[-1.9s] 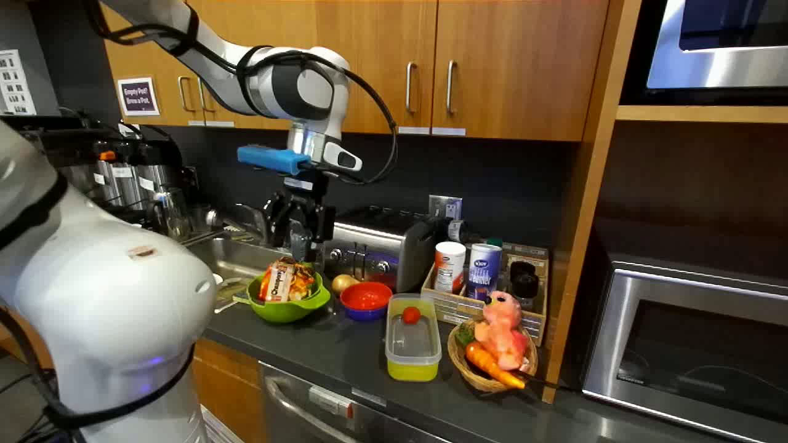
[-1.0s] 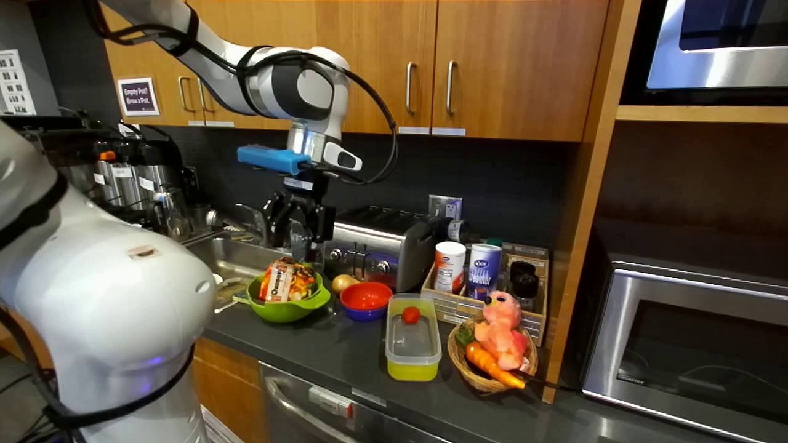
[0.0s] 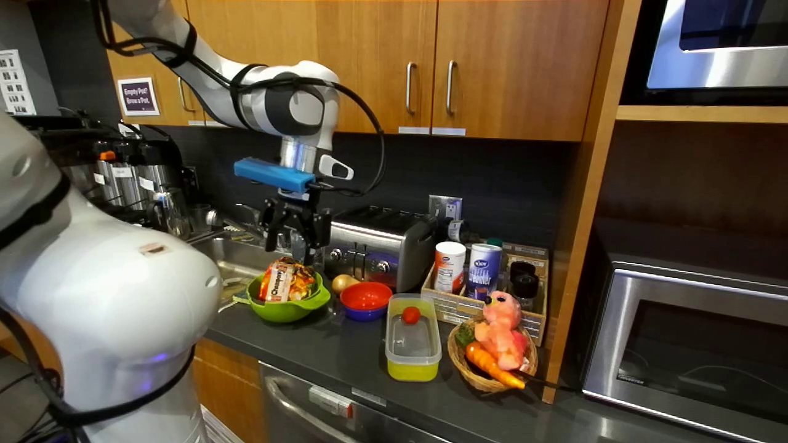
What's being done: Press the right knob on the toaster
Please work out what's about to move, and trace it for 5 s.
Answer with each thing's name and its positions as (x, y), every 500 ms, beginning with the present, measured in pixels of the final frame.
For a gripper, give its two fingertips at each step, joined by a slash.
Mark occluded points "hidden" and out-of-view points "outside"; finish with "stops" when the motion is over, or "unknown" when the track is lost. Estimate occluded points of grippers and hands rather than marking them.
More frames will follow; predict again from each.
gripper: (307, 265)/(273, 252) (308, 265)/(268, 257) (319, 266)/(276, 264) (326, 277)/(282, 278) (325, 277)/(282, 278) (327, 255)/(288, 259) (322, 244)/(290, 255) (323, 256)/(294, 270) (320, 262)/(303, 270) (336, 259)/(335, 260) (342, 256)/(341, 256)

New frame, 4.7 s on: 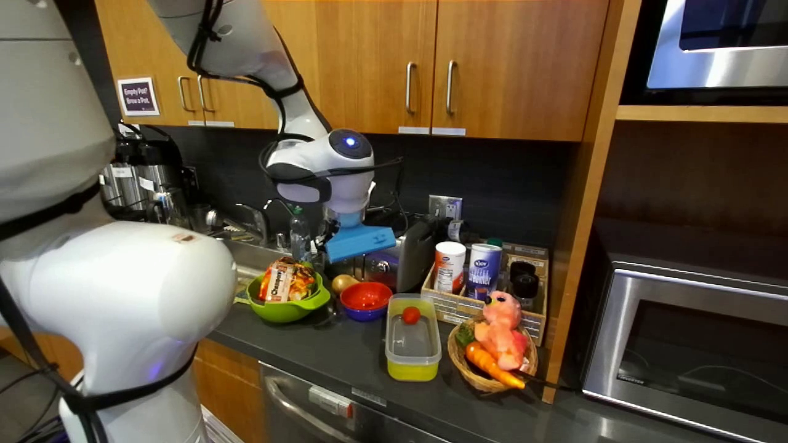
gripper: (340, 257)/(340, 257) (343, 257)/(343, 257) (346, 267)/(346, 267) (353, 270)/(353, 270) (367, 269)/(367, 269) (371, 275)/(371, 275) (374, 272)/(373, 272) stops

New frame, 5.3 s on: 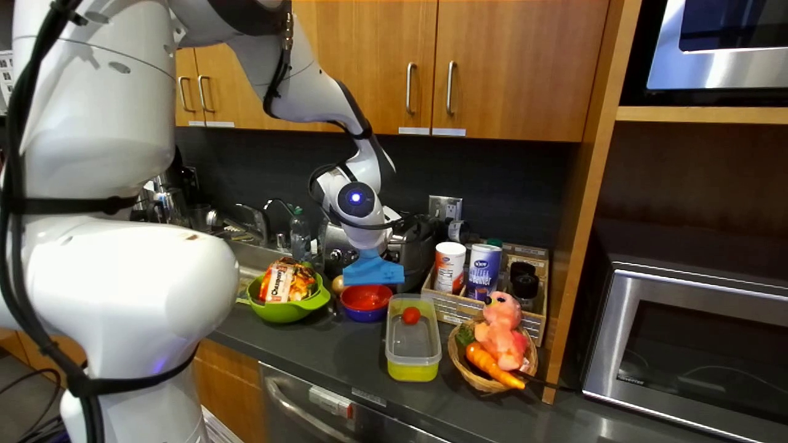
gripper: (378, 270)/(378, 270) (373, 272)/(373, 272) (359, 279)/(358, 279) (361, 273)/(361, 273) (366, 266)/(366, 266) stops

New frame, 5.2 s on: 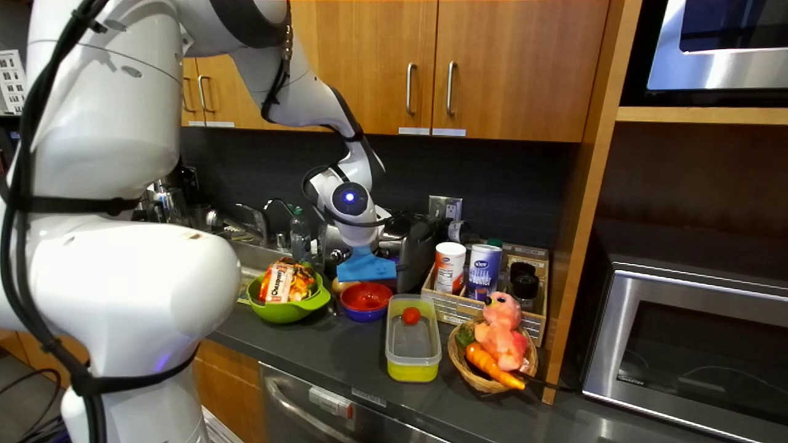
gripper: (369, 267)/(369, 267) (370, 267)/(370, 267) (371, 266)/(371, 266) (371, 266)/(371, 266) (372, 265)/(372, 265) (368, 270)/(368, 270) (357, 283)/(357, 283) (343, 292)/(342, 292) (325, 290)/(324, 290) (321, 309)/(320, 309) (319, 333)/(319, 333)

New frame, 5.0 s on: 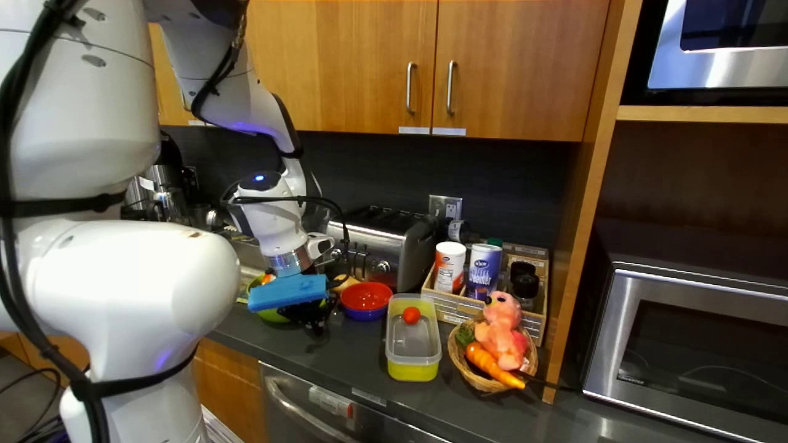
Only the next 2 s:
gripper: (319, 333)/(319, 333) (309, 340)/(309, 340) (310, 339)/(308, 340) (323, 335)/(300, 339) (330, 325)/(292, 329)

